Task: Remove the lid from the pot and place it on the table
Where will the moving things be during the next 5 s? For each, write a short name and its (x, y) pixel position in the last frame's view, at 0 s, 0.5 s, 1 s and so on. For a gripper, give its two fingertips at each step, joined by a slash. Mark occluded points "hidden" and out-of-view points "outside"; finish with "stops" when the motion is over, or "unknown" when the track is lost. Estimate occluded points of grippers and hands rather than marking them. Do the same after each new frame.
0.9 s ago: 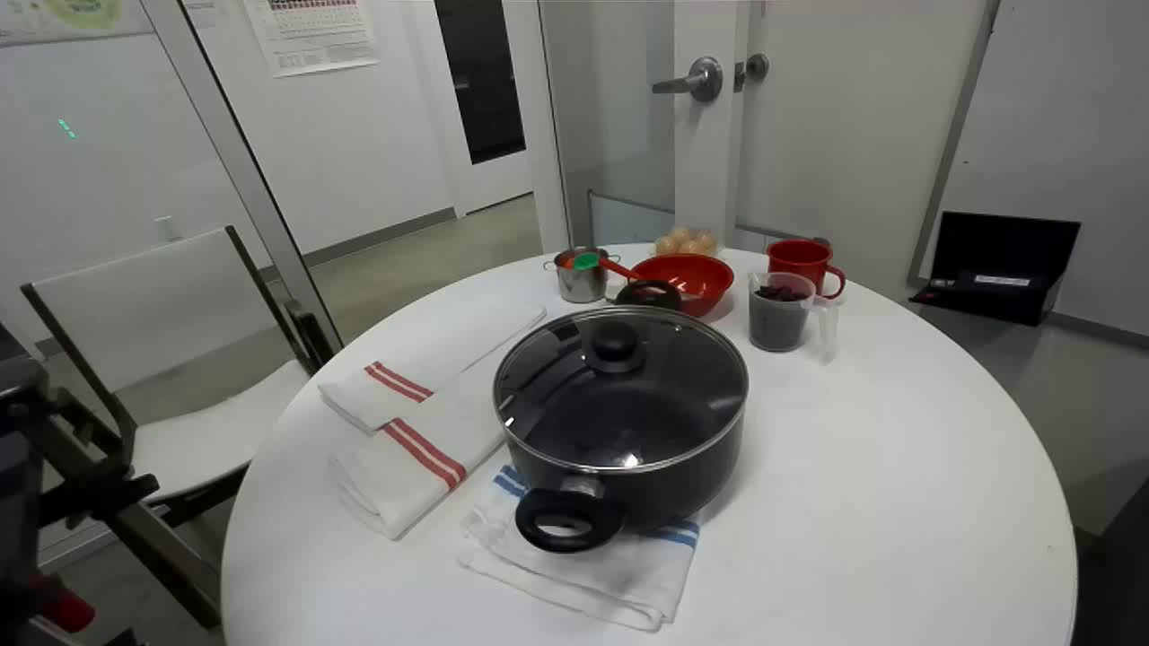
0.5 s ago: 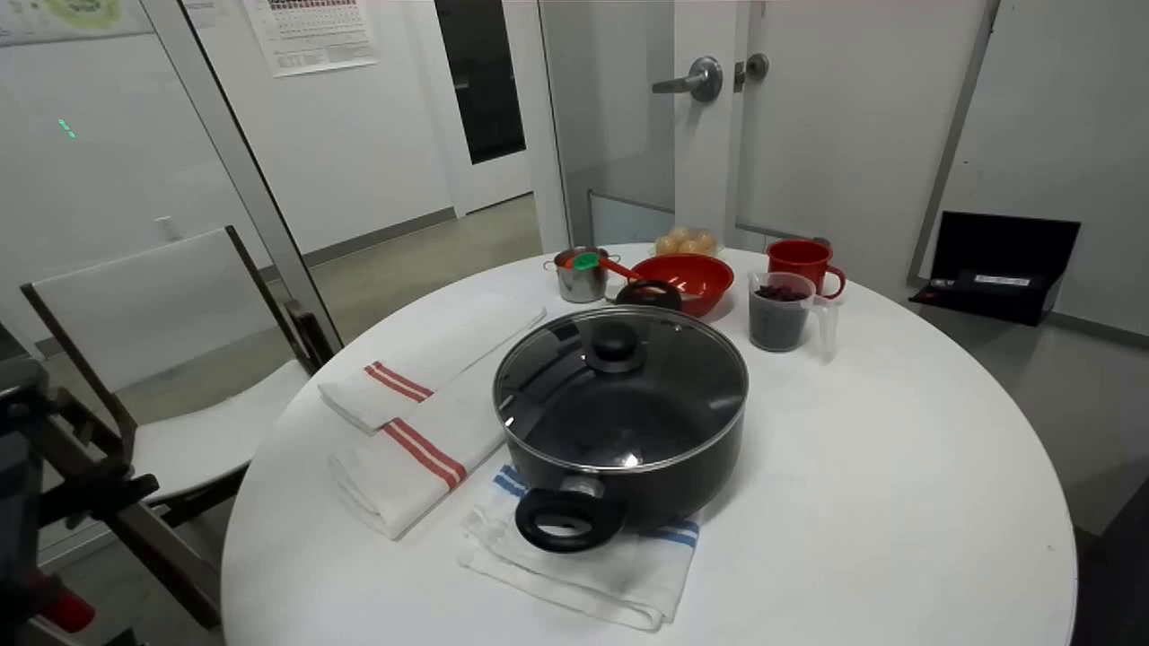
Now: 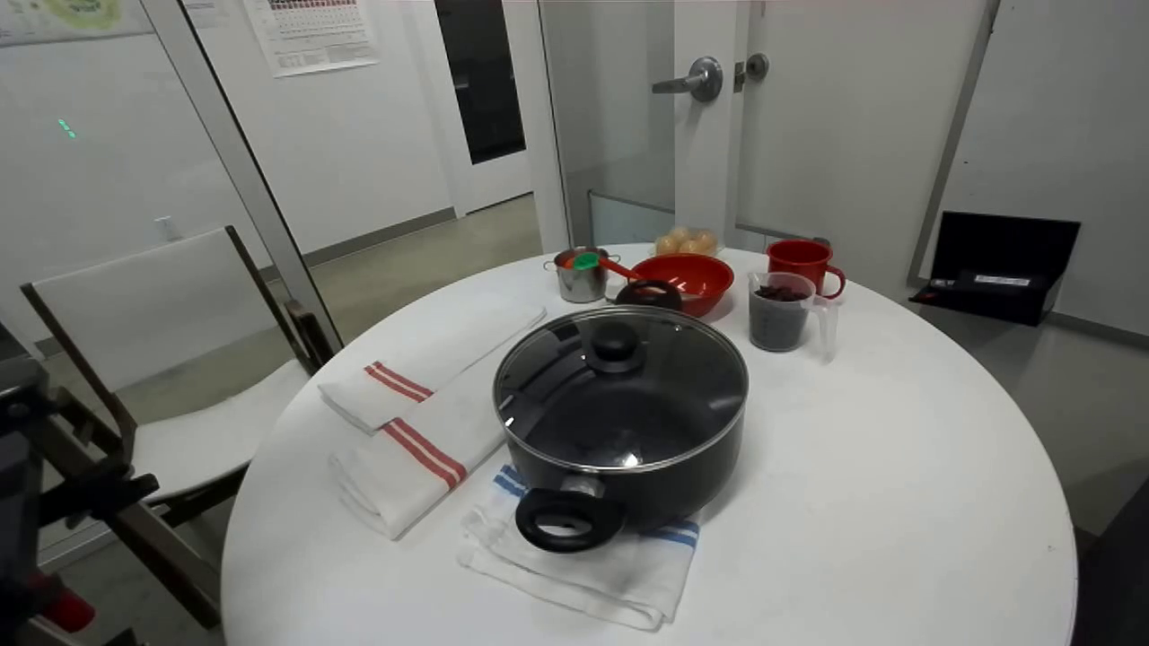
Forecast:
gripper: outside outside outside (638, 102)/(528, 98) (647, 208)/(551, 192) (641, 284)/(549, 265) (651, 310)/(563, 295) (666, 340)/(578, 328) (675, 344)/(588, 334) (644, 342)/(600, 337) (644, 342)/(601, 336)

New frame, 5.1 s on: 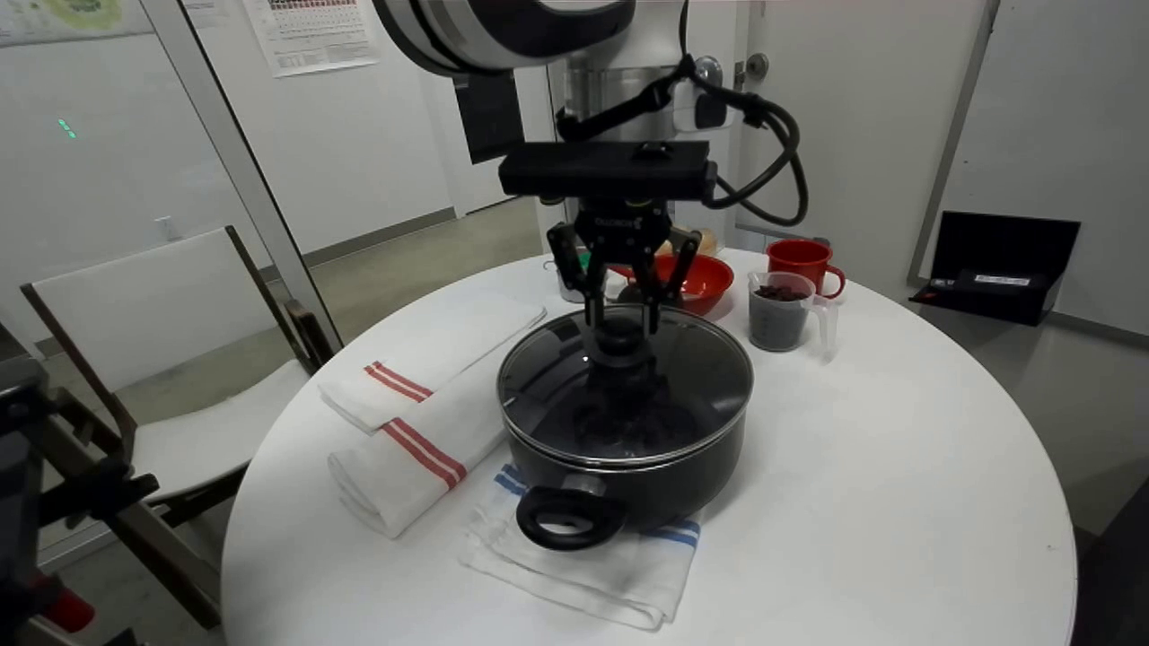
glass lid with black knob: (625, 380) (634, 320) (582, 280) (519, 254) (487, 249) (491, 286) (491, 319) (469, 325) (484, 322) (512, 320) (523, 330)
gripper: (645, 338)/(602, 332) (653, 274)/(609, 272) (604, 237)/(561, 236) (535, 209)/(496, 209) (507, 216)/(472, 216) (512, 256)/(480, 256) (514, 293)/(483, 291) (490, 303)/(459, 297) (510, 295)/(480, 292) (528, 293)/(499, 294) (541, 300)/(513, 305)

